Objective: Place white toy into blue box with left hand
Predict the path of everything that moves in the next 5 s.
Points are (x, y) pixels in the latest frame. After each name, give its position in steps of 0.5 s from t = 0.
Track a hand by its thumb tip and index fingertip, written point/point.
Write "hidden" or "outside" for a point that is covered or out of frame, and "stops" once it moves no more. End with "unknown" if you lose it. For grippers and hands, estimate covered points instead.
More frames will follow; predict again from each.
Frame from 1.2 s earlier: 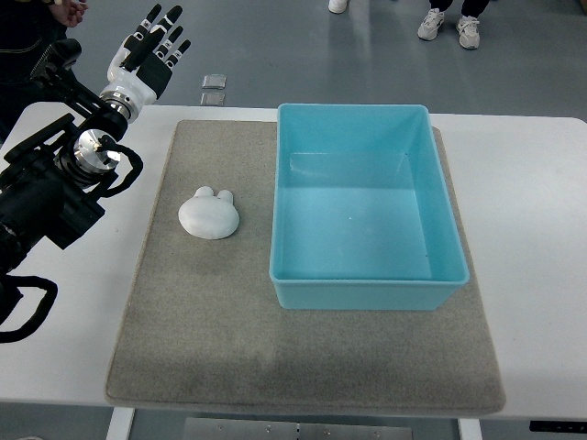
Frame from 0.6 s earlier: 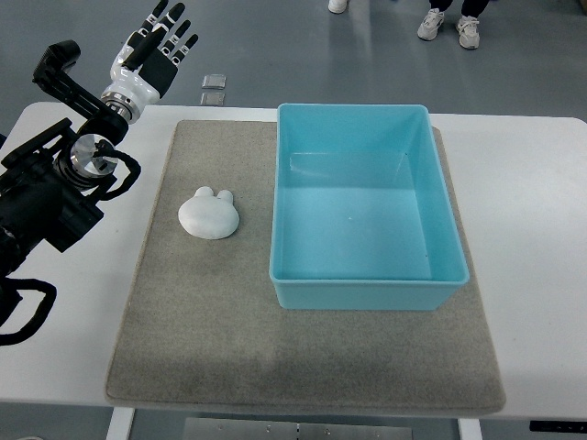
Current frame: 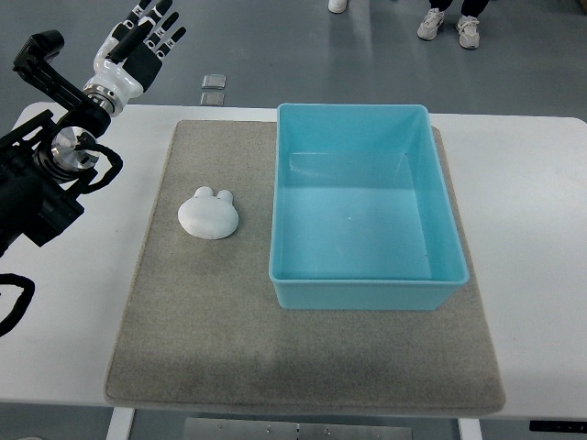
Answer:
white bunny plush toy: (209, 214) (209, 214) (209, 214) (209, 214) (209, 214) (209, 214) (210, 215) (209, 214) (219, 182) (245, 134) (288, 135)
left robot hand: (169, 1)/(149, 0) (187, 12)/(156, 0) (209, 55)/(187, 23) (222, 145)/(234, 88) (208, 200)/(241, 150) (203, 223)/(244, 178) (201, 237)/(245, 194) (207, 233)/(239, 203) (221, 196)/(244, 173) (247, 147)/(268, 121) (290, 149)/(311, 121)

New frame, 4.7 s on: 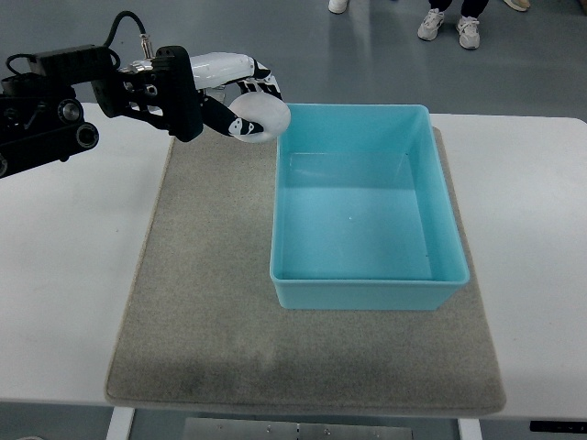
white bunny plush toy: (259, 115) (307, 147) (340, 178) (353, 214) (357, 220) stops
left robot hand: (262, 129)/(282, 102) (309, 162)/(330, 134) (336, 188)/(362, 152) (329, 198)/(370, 134) (299, 162)/(333, 86) (245, 92)/(242, 22) (210, 46)/(189, 0) (188, 17)/(164, 0) (171, 0)/(148, 0) (171, 0)/(151, 0) (171, 0)/(153, 0)

